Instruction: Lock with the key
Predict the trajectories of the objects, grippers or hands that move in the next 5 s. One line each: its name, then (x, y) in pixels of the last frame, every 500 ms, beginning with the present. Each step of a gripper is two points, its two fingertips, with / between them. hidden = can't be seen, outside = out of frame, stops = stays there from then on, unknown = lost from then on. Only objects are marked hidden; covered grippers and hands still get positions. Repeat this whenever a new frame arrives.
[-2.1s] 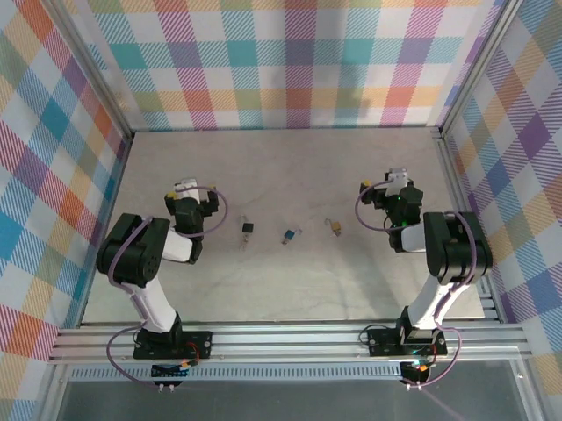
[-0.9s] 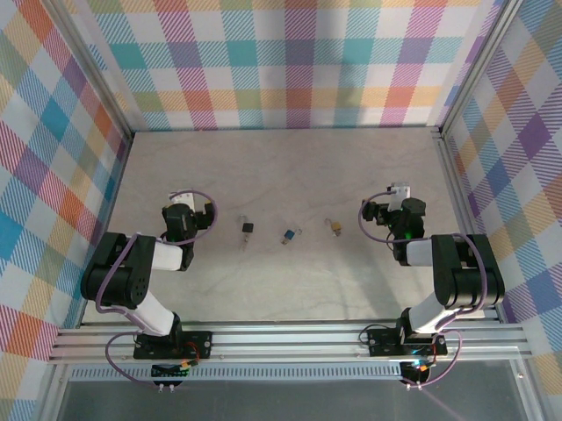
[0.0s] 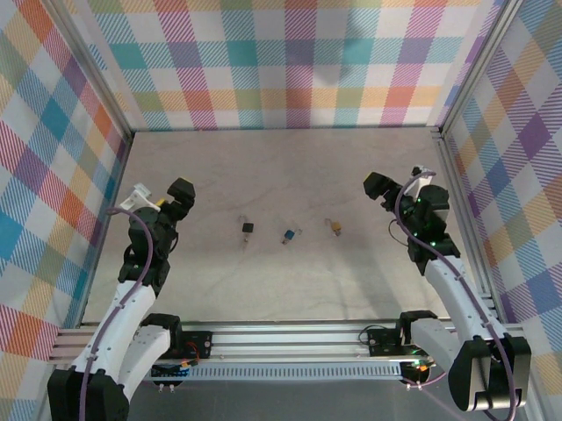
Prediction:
robot's left gripper: (165, 199)/(183, 180) (201, 226)/(223, 208) (222, 225)/(246, 212) (226, 221)/(248, 212) (231, 225)/(249, 218) (236, 222)/(250, 216) (241, 218)/(251, 214) (244, 218)/(251, 215) (244, 221)/(249, 219) (241, 230)/(246, 226) (250, 228)/(255, 223)
robot's right gripper: (369, 175)/(390, 185) (341, 198)/(362, 206) (324, 210)/(347, 213) (319, 212)/(342, 212) (317, 213)/(341, 212) (316, 214)/(339, 212) (316, 213)/(339, 212) (316, 213)/(339, 212) (314, 215)/(337, 213) (311, 218)/(335, 216) (310, 220)/(333, 217)

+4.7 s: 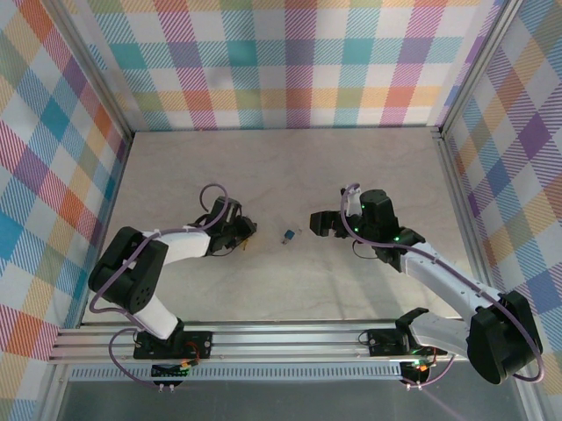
robot's left gripper: (247, 232)/(252, 228) (238, 217)/(247, 211) (191, 222)/(213, 207) (178, 231)/(204, 213) (175, 233)/(202, 216) (175, 234)/(202, 217) (175, 234)/(202, 216) (175, 234)/(201, 217) (178, 239)/(204, 221) (193, 246)/(215, 228) (205, 247)/(224, 228)
robot's right gripper: (311, 219)/(334, 216) (300, 226)/(324, 221) (261, 241)/(284, 227) (251, 235)/(270, 223) (251, 234)/(267, 223) (251, 234)/(264, 223) (251, 231)/(262, 222) (252, 230)/(258, 224) (251, 230)/(257, 226) (251, 235)/(256, 231) (252, 239)/(257, 236)

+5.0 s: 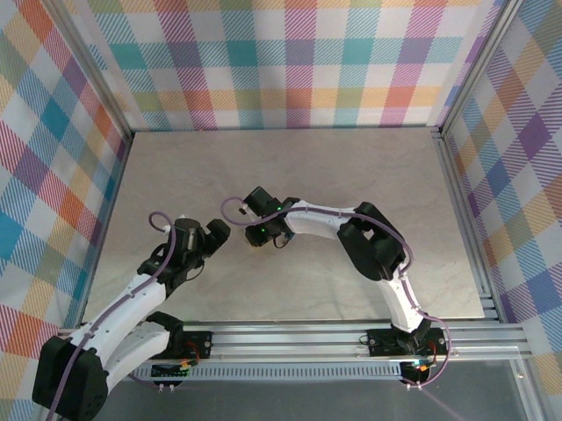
robot's left gripper: (205, 247)/(223, 228) (213, 247)/(229, 228) (220, 247)/(234, 229) (224, 244)/(235, 228) (199, 237)/(213, 219) (178, 248)/(195, 228) (172, 251)/(190, 230) (170, 251)/(189, 231) (170, 250)/(189, 230) (178, 250)/(197, 231) (189, 251)/(207, 233)
robot's right gripper: (252, 239)/(257, 235) (253, 242)/(257, 239) (249, 241)/(254, 238) (247, 241)/(250, 239) (238, 250)/(250, 240) (232, 256)/(244, 243) (229, 253)/(239, 238) (231, 252)/(236, 242) (234, 250)/(238, 243) (252, 249)/(257, 245) (255, 253)/(260, 250)

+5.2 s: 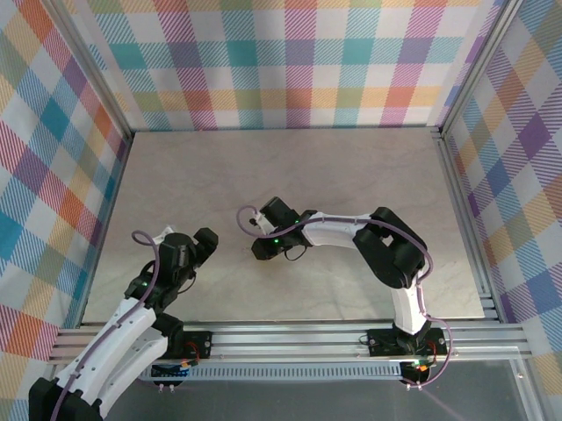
robot's left gripper: (194, 253)/(211, 235) (215, 254)/(231, 236) (215, 251)/(231, 233) (197, 253)/(215, 236) (184, 252)/(204, 234) (178, 253)/(199, 235) (174, 252)/(196, 235) (167, 254)/(190, 236) (166, 254)/(189, 236) (166, 254)/(189, 236) (171, 255)/(193, 238)
robot's right gripper: (256, 253)/(261, 251) (256, 248)/(257, 248) (255, 255)/(264, 250) (247, 261)/(261, 253) (247, 260)/(261, 251) (249, 260)/(260, 252) (249, 261)/(259, 254) (252, 264)/(262, 256) (252, 262)/(263, 254) stops

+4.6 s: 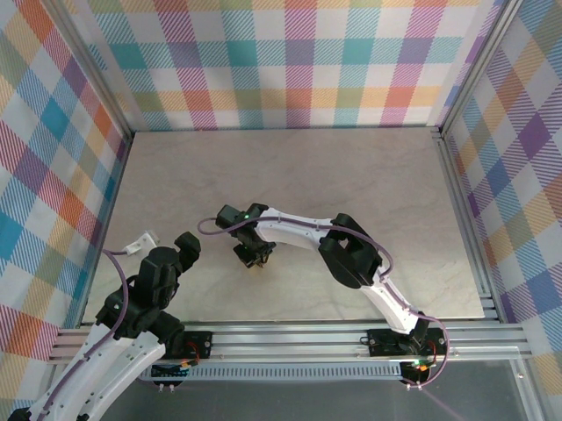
robot's left gripper: (166, 254)/(189, 236) (172, 256)/(195, 238) (190, 257)/(211, 241) (206, 255)/(224, 238) (217, 258)/(231, 241) (226, 256)/(235, 241) (229, 252)/(234, 242) (230, 250)/(233, 244) stops
robot's right gripper: (253, 260)/(261, 255) (254, 259)/(261, 255) (255, 260)/(261, 256) (255, 261)/(261, 257) (252, 261)/(257, 257) (249, 258)/(254, 254) stops

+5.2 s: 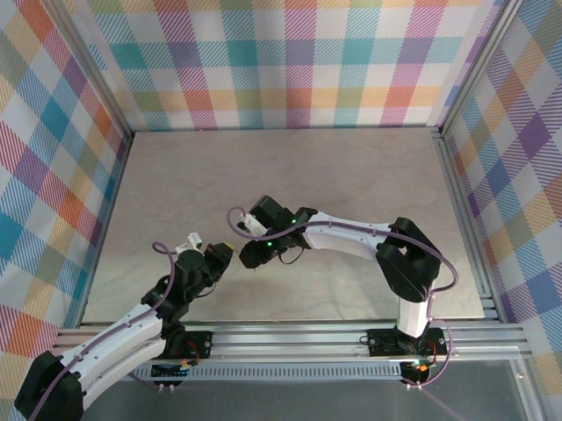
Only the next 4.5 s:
black padlock with keys: (244, 256) (247, 255) (251, 254) (252, 253) (251, 252) (251, 254) (250, 257) (254, 260) (259, 269) (261, 273)
robot's left gripper: (231, 246)/(231, 246) (234, 239)/(234, 239) (242, 240)/(242, 240) (244, 241)/(244, 240) (243, 240)/(243, 239) (241, 240)/(241, 240) (234, 244)/(240, 238) (225, 239)/(240, 228) (237, 252)/(256, 241) (247, 258)/(260, 249)
robot's right gripper: (245, 261)/(253, 256) (251, 265)/(264, 255) (251, 262)/(264, 251) (249, 259)/(260, 251) (251, 258)/(256, 254) (250, 259)/(252, 257) (252, 262)/(253, 260) (256, 267)/(256, 265) (262, 272)/(263, 271) (265, 280)/(265, 278)

